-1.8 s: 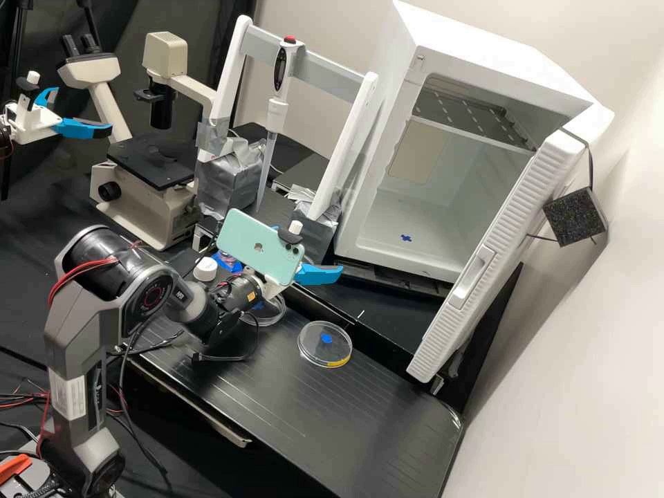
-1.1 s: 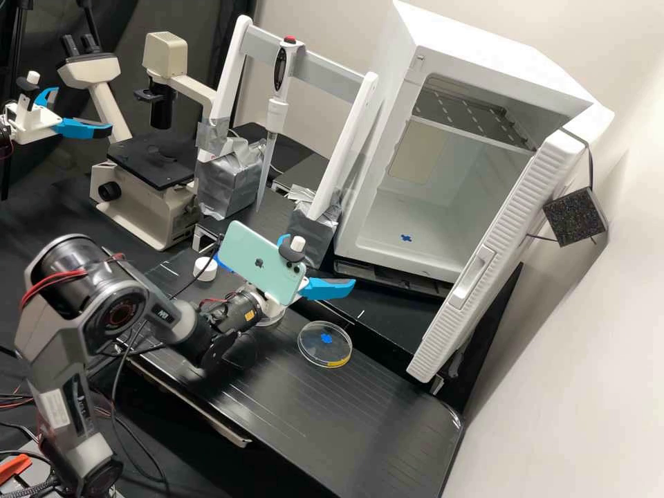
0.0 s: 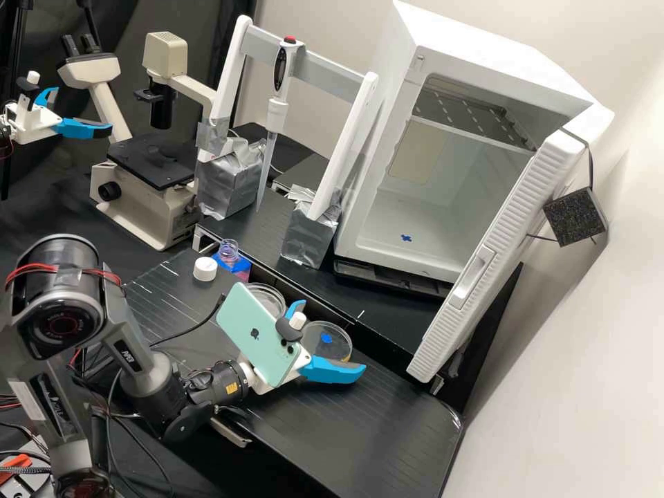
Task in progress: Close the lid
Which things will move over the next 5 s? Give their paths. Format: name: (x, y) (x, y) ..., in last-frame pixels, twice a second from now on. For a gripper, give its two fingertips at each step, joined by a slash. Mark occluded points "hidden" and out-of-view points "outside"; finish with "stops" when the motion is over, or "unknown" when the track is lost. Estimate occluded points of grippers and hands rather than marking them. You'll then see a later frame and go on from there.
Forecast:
robot's right gripper: (355, 374)/(301, 309) (354, 378)/(300, 314) (351, 360)/(315, 320) (352, 359)/(317, 319) (352, 359)/(317, 319) (353, 359)/(318, 319) (354, 367)/(310, 313) (353, 374)/(298, 307) (355, 367)/(299, 300) (346, 365)/(289, 304) (352, 380)/(299, 313)

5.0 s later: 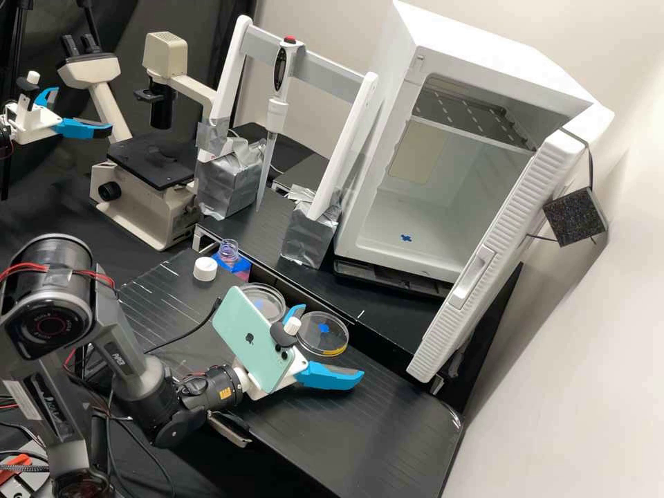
clear petri dish lid with blue mark: (323, 333) (323, 333) (324, 334) (326, 334) (330, 336) (334, 338) (336, 339) (330, 342) (310, 315) (288, 295) (270, 293)
robot's right gripper: (352, 380)/(299, 313) (349, 375)/(294, 309) (352, 376)/(298, 312) (352, 357)/(317, 318) (353, 356)/(318, 317) (353, 356)/(318, 317) (353, 355)/(318, 317) (351, 359)/(315, 319) (332, 339)/(294, 297) (285, 286)/(235, 262) (282, 290)/(233, 271)

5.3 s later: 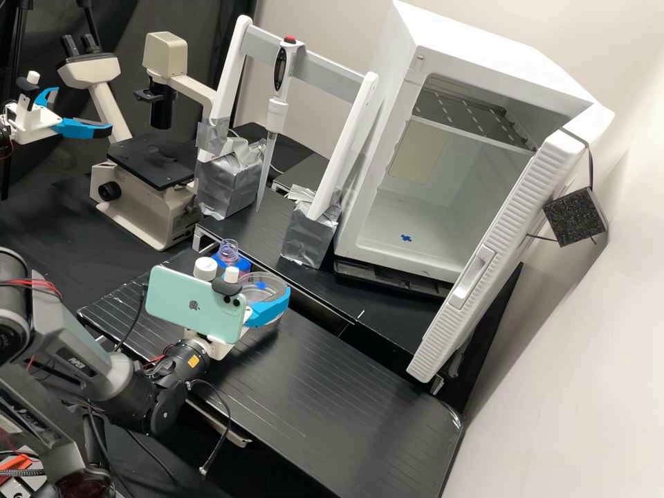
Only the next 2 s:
robot's right gripper: (286, 297)/(238, 276) (284, 304)/(236, 284) (299, 322)/(223, 287) (300, 323)/(224, 288) (290, 263)/(208, 227)

